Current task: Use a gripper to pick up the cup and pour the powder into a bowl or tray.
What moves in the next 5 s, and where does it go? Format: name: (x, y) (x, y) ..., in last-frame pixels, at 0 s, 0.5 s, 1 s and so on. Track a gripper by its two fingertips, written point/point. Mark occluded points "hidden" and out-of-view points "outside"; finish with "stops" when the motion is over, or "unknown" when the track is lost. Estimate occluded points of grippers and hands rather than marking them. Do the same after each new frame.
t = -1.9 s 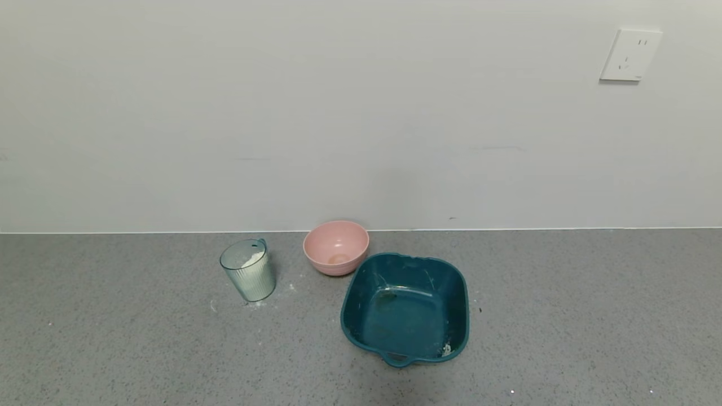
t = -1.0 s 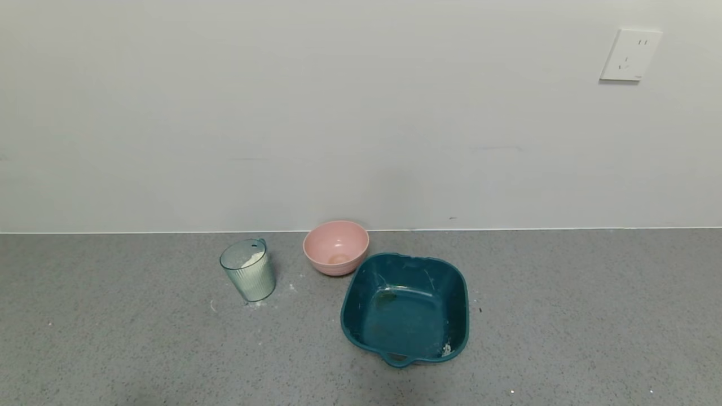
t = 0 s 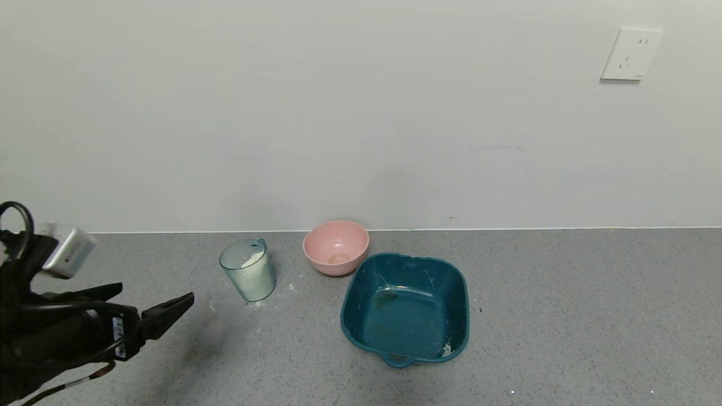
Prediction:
clear ribbed cup of white powder: (249, 271) (249, 271) (249, 271) (249, 271) (249, 271) (249, 271) (249, 271) (249, 270) (249, 270) (250, 264) (252, 245)
robot's left gripper: (112, 287)/(183, 295) (169, 293)/(228, 303) (196, 282)/(249, 289) (211, 280)/(260, 287) (220, 279)/(267, 286) (227, 270)/(272, 275) (227, 268)/(271, 273) (227, 270)/(271, 275) (233, 271)/(266, 275) (234, 264)/(267, 270) (235, 246)/(270, 253)

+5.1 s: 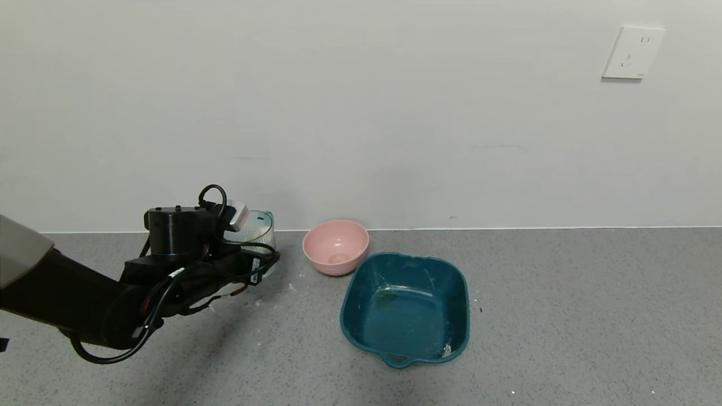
clear ribbed cup of white powder: (253, 242) (272, 227) (302, 222) (339, 226) (350, 236) (346, 242) (341, 246) (335, 249) (338, 252) stops
robot's left gripper: (236, 244)/(271, 252) (251, 230)/(290, 242) (277, 218)/(317, 237) (306, 222)/(342, 249) (320, 228)/(347, 260) (325, 222)/(340, 260) (327, 222)/(333, 261) (331, 223)/(328, 263) (338, 232)/(328, 270) (345, 231)/(328, 268) (348, 231)/(326, 267)

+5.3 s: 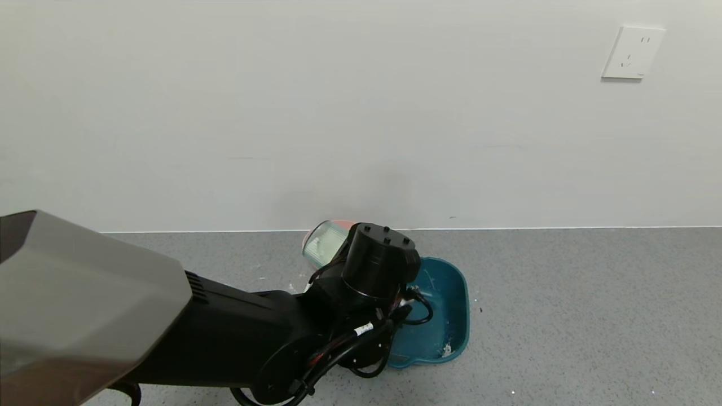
clear ribbed cup of white powder: (341, 254) (343, 246) (342, 241) (333, 242) (323, 233) (300, 211) (251, 197) (204, 195) (181, 208) (188, 228) (205, 250)
robot's left gripper: (348, 231)/(325, 266) (349, 220)/(336, 257) (343, 218)/(334, 256) (329, 223)/(322, 262) (309, 209)/(313, 249) (262, 195)/(287, 233) (206, 194)/(253, 222) (154, 200)/(215, 212) (142, 225)/(199, 222) (162, 240)/(211, 233) (192, 255)/(235, 248)

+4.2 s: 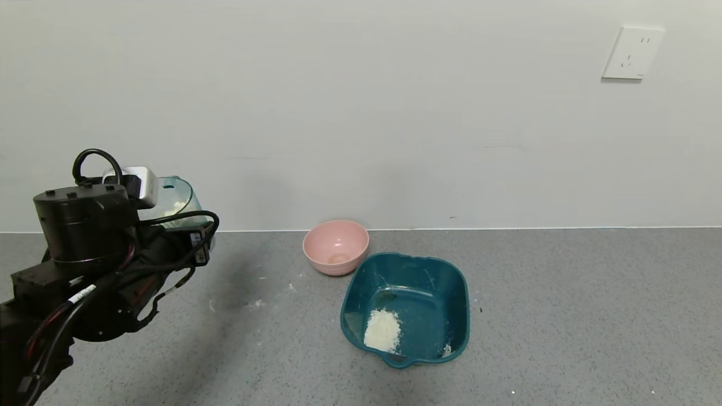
clear ribbed cup of white powder: (177, 214) (195, 236) (213, 259) (228, 278) (231, 283) (232, 285) stops
robot's left gripper: (149, 230)/(203, 224) (174, 248)/(221, 241) (200, 267)/(242, 261) (209, 284)/(248, 279) (212, 286)/(251, 282) (213, 289)/(252, 285) (217, 291)/(257, 287) (214, 292)/(262, 287) (204, 294)/(257, 289) (179, 291)/(239, 284) (142, 289)/(213, 284)

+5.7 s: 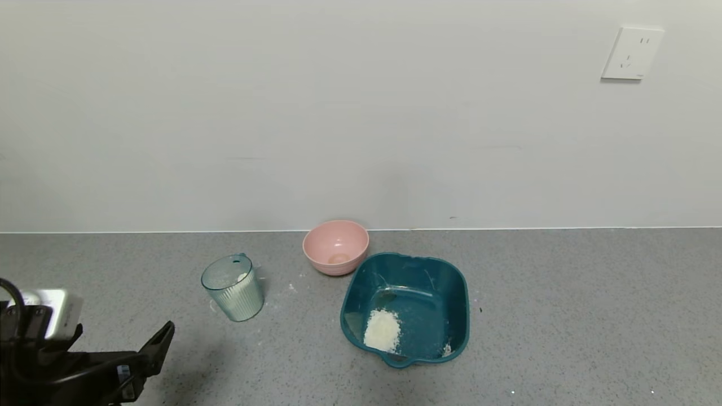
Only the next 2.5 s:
robot's left gripper: (73, 331)/(163, 326) (6, 377)/(106, 368) outside outside outside outside

